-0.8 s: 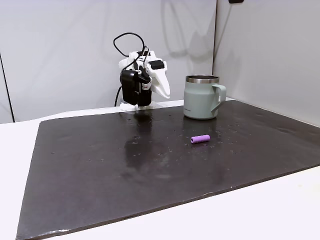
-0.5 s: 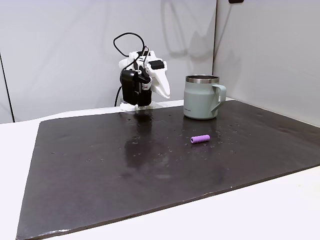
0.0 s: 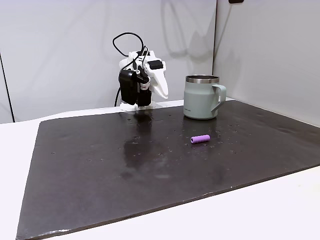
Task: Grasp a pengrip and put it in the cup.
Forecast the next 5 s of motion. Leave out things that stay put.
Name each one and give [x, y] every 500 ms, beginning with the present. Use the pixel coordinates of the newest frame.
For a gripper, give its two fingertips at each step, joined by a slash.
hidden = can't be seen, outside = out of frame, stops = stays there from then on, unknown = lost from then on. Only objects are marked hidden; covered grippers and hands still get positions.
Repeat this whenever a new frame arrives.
purple pen grip: [200, 139] [200, 139] [200, 139] [200, 139] [200, 139] [199, 133] [197, 127] [202, 62] [199, 44] [198, 56] [200, 60]
white robot gripper: [166, 96]/[166, 98] [173, 62]/[173, 65] [182, 83]/[180, 84] [192, 105]/[187, 103] [202, 126]/[194, 121] [199, 127]/[194, 123] [196, 128]/[194, 124] [202, 63]/[198, 61] [199, 44]/[195, 44] [199, 56]/[194, 56] [203, 61]/[197, 60]

